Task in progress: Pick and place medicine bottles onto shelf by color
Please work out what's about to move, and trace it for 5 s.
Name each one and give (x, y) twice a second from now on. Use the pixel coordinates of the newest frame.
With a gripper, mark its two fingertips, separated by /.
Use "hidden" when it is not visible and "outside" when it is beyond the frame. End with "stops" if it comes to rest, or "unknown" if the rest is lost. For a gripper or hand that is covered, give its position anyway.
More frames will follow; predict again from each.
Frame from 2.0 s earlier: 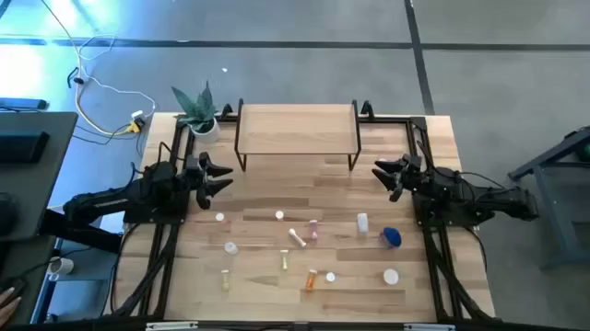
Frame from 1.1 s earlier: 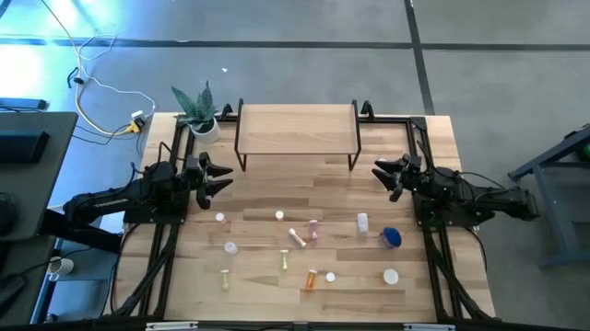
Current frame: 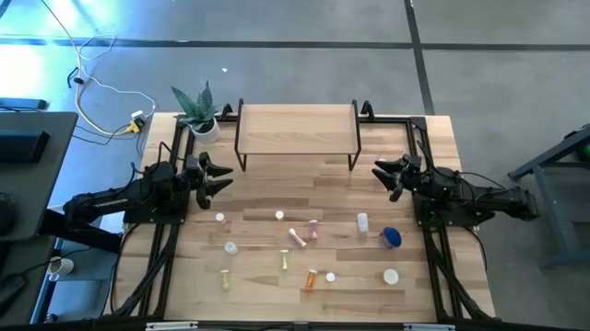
orange bottle with white cap: (279, 217) (279, 217) (279, 217) (279, 217) (279, 217) (279, 217) (279, 217) (279, 217) (279, 217) (279, 215) (279, 202)
robot's left gripper: (233, 172)/(233, 181) (233, 172)/(233, 181) (232, 169)/(230, 174) (218, 151)/(214, 156) (234, 152)/(232, 162) (261, 182)/(259, 193) (272, 200)/(272, 212) (279, 207)/(279, 219) (280, 211)/(281, 222) stops

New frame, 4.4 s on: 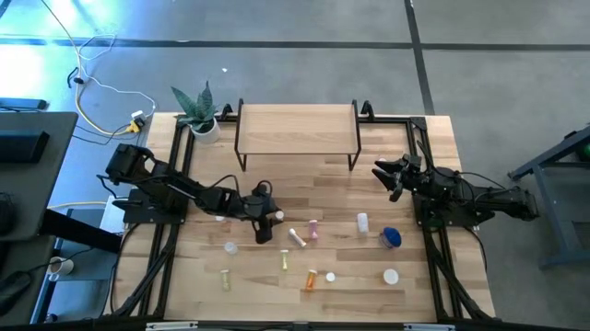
orange bottle with white cap: (279, 217) (279, 205) (279, 192) (267, 152) (256, 115) (255, 108) (255, 112) (254, 113) (254, 113) hidden hidden
robot's left gripper: (281, 213)/(283, 222) (282, 214)/(283, 220) (285, 201)/(286, 207) (268, 146)/(270, 151) (246, 95)/(251, 99) (257, 105)/(262, 109) (256, 105)/(261, 109) (254, 108)/(259, 112) (253, 108)/(259, 112) (254, 99)/(264, 106) (272, 94)/(280, 101)

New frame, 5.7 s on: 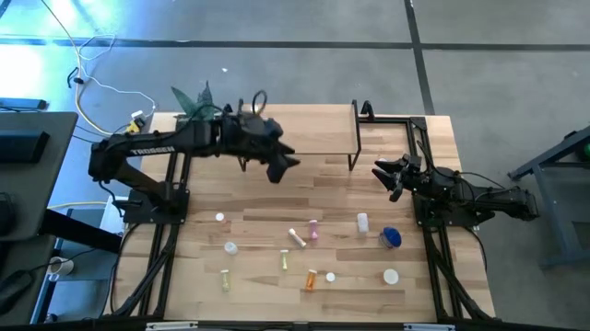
robot's left gripper: (294, 154)/(299, 164) (275, 186)/(282, 197) (261, 200)/(268, 211) (264, 184)/(268, 198) (273, 184)/(272, 198) stops
robot's right gripper: (371, 170)/(374, 163) (372, 168)/(374, 162) (390, 152)/(391, 145) (395, 153)/(396, 147) (393, 173)/(398, 170) (396, 200)/(403, 198) (398, 216)/(407, 214) (397, 228)/(407, 223) (394, 239)/(403, 232) (392, 244)/(403, 235) (389, 242)/(401, 232)

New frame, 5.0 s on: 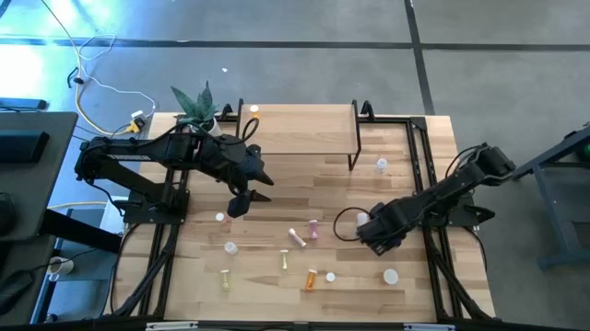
jar with blue lid: hidden hidden (379, 239) (356, 208) (350, 144) (353, 90) (350, 90) (340, 111) (337, 117) stops
robot's left gripper: (273, 186)/(271, 200) (272, 186)/(270, 200) (271, 176)/(269, 190) (270, 161)/(270, 174) (267, 148)/(270, 160) stops
robot's right gripper: (389, 242)/(401, 232) (391, 243)/(399, 236) (382, 244)/(390, 239) (360, 214)/(369, 209) (353, 148)/(360, 142) (356, 81)/(364, 75) (351, 99)/(357, 92) (342, 116)/(347, 109) (339, 120)/(344, 113) (335, 125)/(341, 118) (335, 126)/(342, 116)

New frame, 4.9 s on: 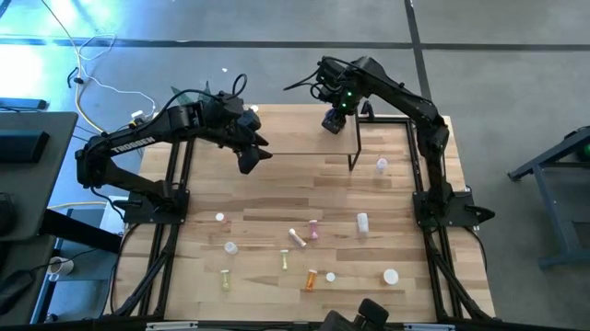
pink bottle with white cap: (221, 219) (221, 219) (221, 219) (221, 219) (221, 219) (221, 219) (222, 219) (222, 219) (223, 220) (236, 197) (239, 138)
robot's left gripper: (268, 145)/(271, 156) (262, 150)/(265, 161) (237, 177)/(239, 189) (219, 197)/(221, 210) (215, 208)/(216, 221) (215, 210)/(218, 222) (220, 210)/(223, 222) (221, 213)/(223, 221) (223, 216)/(225, 222) (237, 192)/(239, 199) (241, 129)/(245, 136)
robot's right gripper: (335, 126)/(342, 116) (331, 118)/(339, 108) (331, 107)/(339, 98) (333, 97)/(343, 90) (333, 103)/(343, 96) stops

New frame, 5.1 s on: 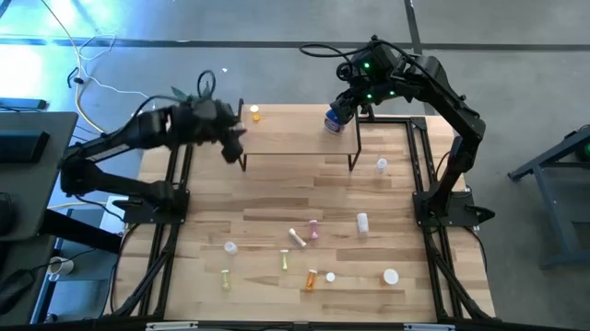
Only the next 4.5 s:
pink bottle with white cap: (240, 130) (254, 131) hidden hidden hidden (254, 134) stops
robot's left gripper: (242, 124)/(246, 130) (256, 129)/(259, 135) (252, 131)/(255, 137) (252, 129)/(257, 136) (250, 121)/(257, 132) (247, 127)/(253, 138) (248, 159)/(253, 169) (250, 170)/(255, 181) (251, 174)/(255, 185) (251, 188)/(254, 199)
robot's right gripper: (331, 107)/(340, 98) (331, 107)/(340, 98) (331, 107)/(340, 98) (331, 107)/(340, 98) (333, 107)/(343, 98) (342, 118)/(350, 107) (347, 148)/(356, 138) (347, 187)/(356, 179) (338, 236)/(341, 224) (333, 269)/(333, 254)

